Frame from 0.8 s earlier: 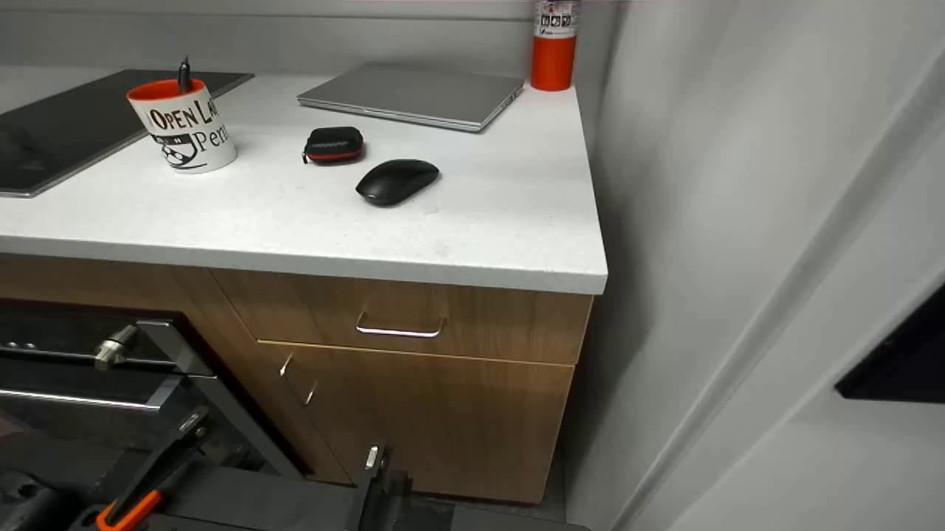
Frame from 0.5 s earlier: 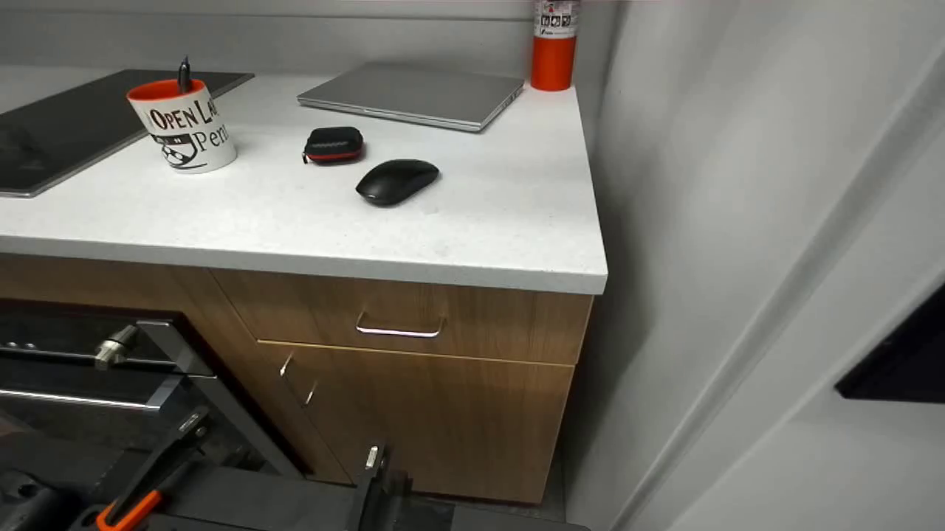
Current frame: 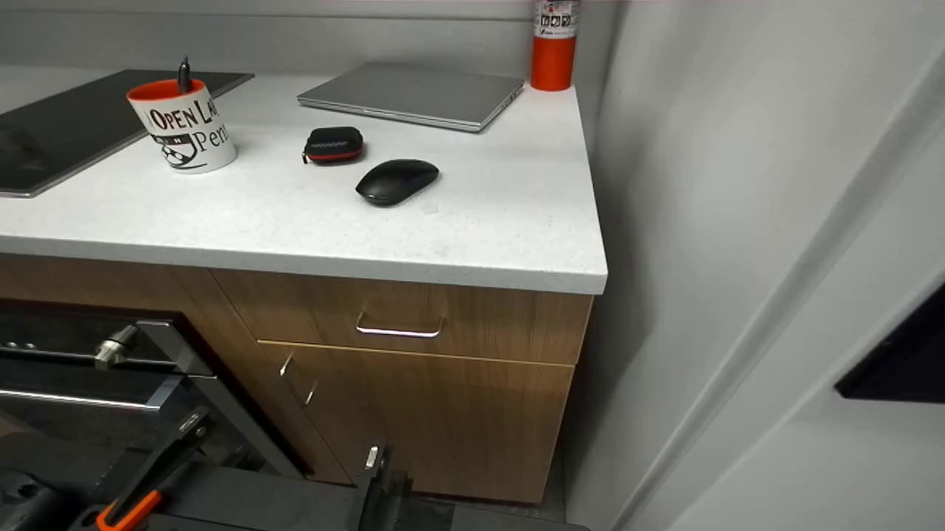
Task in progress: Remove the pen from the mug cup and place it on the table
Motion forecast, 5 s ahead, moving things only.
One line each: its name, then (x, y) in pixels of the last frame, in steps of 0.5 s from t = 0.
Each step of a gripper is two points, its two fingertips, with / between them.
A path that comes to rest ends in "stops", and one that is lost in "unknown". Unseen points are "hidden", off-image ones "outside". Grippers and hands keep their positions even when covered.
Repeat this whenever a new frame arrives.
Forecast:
black pen: (186, 108) (186, 108) (186, 108) (186, 108) (186, 108) (186, 108) (186, 108) (186, 108) (186, 108) (182, 97) (176, 78)
gripper: outside outside outside (288, 13)/outside (233, 37)/(149, 17) (231, 34)/(147, 14) (224, 52)/(141, 37) (213, 56)/(132, 45) (214, 70)/(147, 62) (191, 73)/(170, 70) (190, 65)/(180, 64)

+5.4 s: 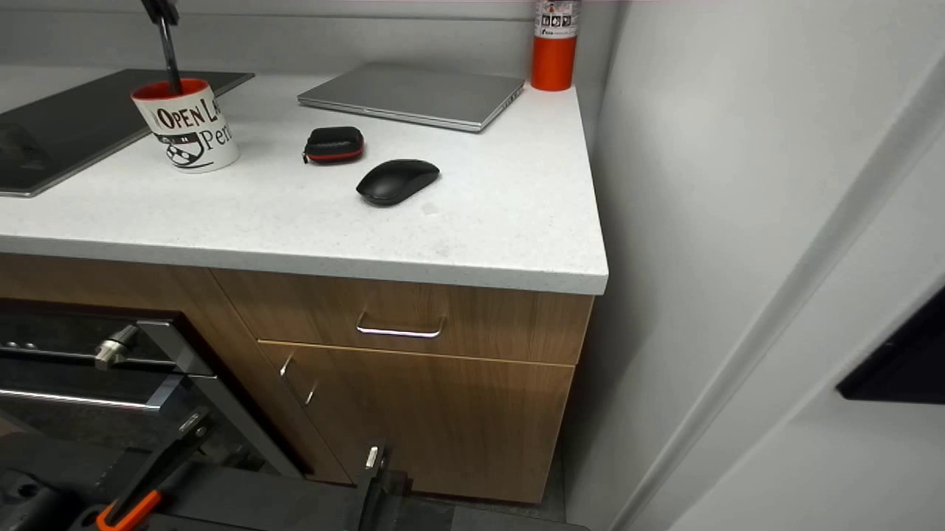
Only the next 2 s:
black pen: (171, 63) (228, 90) (283, 123) (312, 176) (322, 189)
gripper: (169, 16)/(158, 15) outside (297, 92)/(288, 93) (333, 154)/(325, 154) (351, 148)/(329, 147)

